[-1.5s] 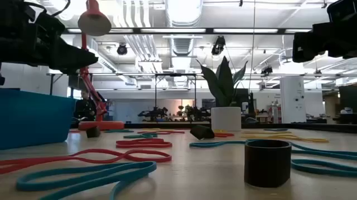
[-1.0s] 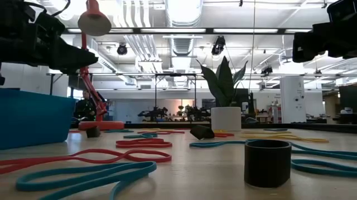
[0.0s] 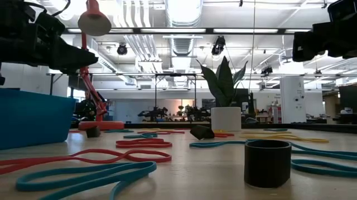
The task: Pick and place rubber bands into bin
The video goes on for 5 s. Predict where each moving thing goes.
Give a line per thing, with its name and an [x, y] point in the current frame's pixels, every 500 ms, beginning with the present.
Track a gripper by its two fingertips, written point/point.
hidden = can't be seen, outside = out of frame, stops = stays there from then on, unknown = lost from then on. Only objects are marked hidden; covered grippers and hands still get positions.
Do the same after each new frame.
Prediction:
long black rubber band: hidden hidden hidden hidden hidden hidden hidden hidden hidden [337, 121] [238, 66]
robot's left gripper: [98, 68]/[95, 65] [99, 67]/[96, 65] [98, 26]/[94, 15] [88, 3]/outside [94, 14]/[89, 3] [99, 25]/[96, 14] [103, 31]/[100, 20] [102, 29]/[99, 18] [103, 30]/[99, 19] [104, 31]/[101, 21] [112, 36]/[110, 24]
robot's right gripper: [309, 30]/[293, 36] [291, 3]/[281, 17] [262, 40]/[261, 54] outside [240, 35]/[246, 43] [324, 56]/[344, 61] outside outside outside [343, 139]/[343, 139] [211, 32]/[211, 32]

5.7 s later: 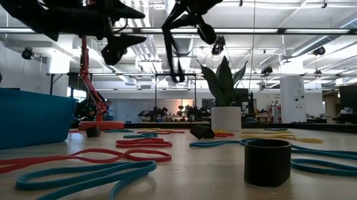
long black rubber band: [173, 54] [161, 54] [163, 55] [164, 55] [130, 56] [52, 63] hidden hidden hidden hidden hidden
robot's left gripper: [147, 40]/[146, 21] [161, 41]/[161, 23] [165, 44]/[165, 29] [165, 35]/[165, 35] [140, 41]/[140, 41] [22, 32]/[22, 32] outside outside outside outside [60, 59]/[52, 45]
robot's right gripper: [160, 30]/[160, 30] [156, 31]/[156, 31] [155, 29]/[155, 29] [154, 28]/[155, 28] [161, 15]/[168, 28] [172, 14]/[180, 28] [167, 27]/[176, 41] [191, 52]/[194, 65] [267, 80]/[243, 85] outside [317, 89]/[325, 98]

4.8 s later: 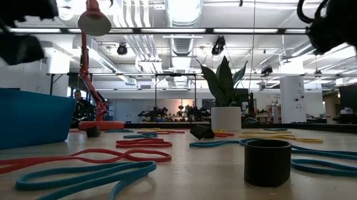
red rubber band: [73, 132] [73, 132] [73, 132] [73, 132] [73, 132] [71, 131] [73, 78] [16, 68] [5, 72] hidden hidden
robot's left gripper: [19, 62]/outside [71, 87]/[75, 83] [63, 113]/[67, 115] [60, 129]/[63, 131] [59, 135]/[58, 136] [63, 134]/[63, 134] [92, 63]/[92, 63] outside [11, 54]/[11, 54] outside [61, 65]/[53, 57]
robot's right gripper: outside [287, 94]/[296, 100] [284, 94]/[291, 99] [282, 93]/[290, 99] [281, 93]/[290, 99] [279, 92]/[288, 99] [272, 92]/[280, 98] [259, 90]/[268, 96] [258, 90]/[267, 96] [257, 91]/[265, 96] [238, 78]/[241, 84]

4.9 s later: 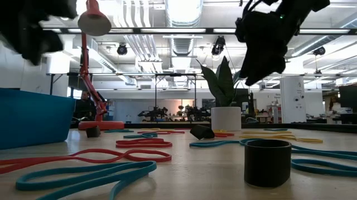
teal rubber band: [119, 131] [119, 131] [119, 131] [119, 131] [118, 131] [109, 84] [35, 33] [2, 79] hidden hidden hidden
robot's left gripper: [45, 65]/[33, 55] [110, 95]/[114, 91] [119, 121]/[121, 122] [117, 131]/[119, 132] [118, 133]/[118, 133] [115, 78]/[115, 78] [23, 13]/[23, 13] outside outside outside [0, 16]/outside
robot's right gripper: [240, 80]/[245, 86] [224, 66]/[230, 74] [233, 71]/[240, 78] [232, 70]/[240, 78] [231, 70]/[239, 78] [226, 66]/[234, 75] [218, 74]/[225, 83] [230, 77]/[224, 84] [216, 107]/[202, 106] [214, 131]/[199, 128] [206, 139]/[200, 136]

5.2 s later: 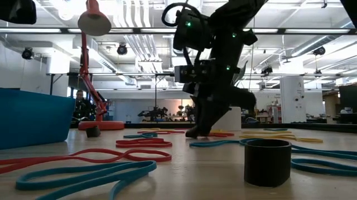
wide black rubber band: [197, 132] [150, 71] [130, 38] [119, 19] [122, 22] [120, 25] [113, 30] [108, 33] hidden hidden hidden
robot's left gripper: [1, 15]/outside [39, 30]/[29, 5] [99, 33]/[97, 26] [119, 27]/[116, 28] [123, 23]/[121, 24] [125, 22]/[124, 23] [119, 28]/[119, 28] [95, 40]/[95, 40] outside outside outside
robot's right gripper: [198, 134]/[197, 134] [148, 73]/[148, 73] [121, 26]/[121, 26] [122, 25]/[122, 26] [123, 28]/[123, 28] [123, 28]/[124, 29] [128, 33]/[128, 34] [134, 39]/[140, 53] [171, 68]/[174, 80] [224, 86]/[206, 88] [234, 76]/[215, 82]

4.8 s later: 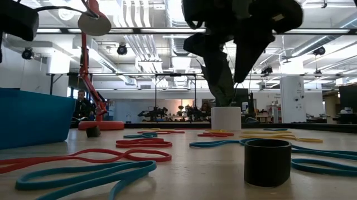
wide black rubber band: [268, 163] [268, 163] [268, 163] [268, 163] [265, 163] [219, 124] [136, 54] [106, 34] [113, 42] stops
robot's left gripper: outside outside outside [13, 52]/outside [14, 52]/outside [14, 53]/outside [74, 46]/[64, 29] [102, 33]/[94, 19] [102, 37]/[92, 24] [108, 47]/[103, 39] [111, 48]/[106, 40]
robot's right gripper: [238, 85]/[215, 88] [286, 36]/[245, 56] [334, 119]/[259, 118] [310, 172]/[250, 157] [286, 168]/[259, 163] [239, 141]/[239, 141] [123, 52]/[123, 52] [115, 43]/[115, 44] [121, 52]/[121, 52] stops

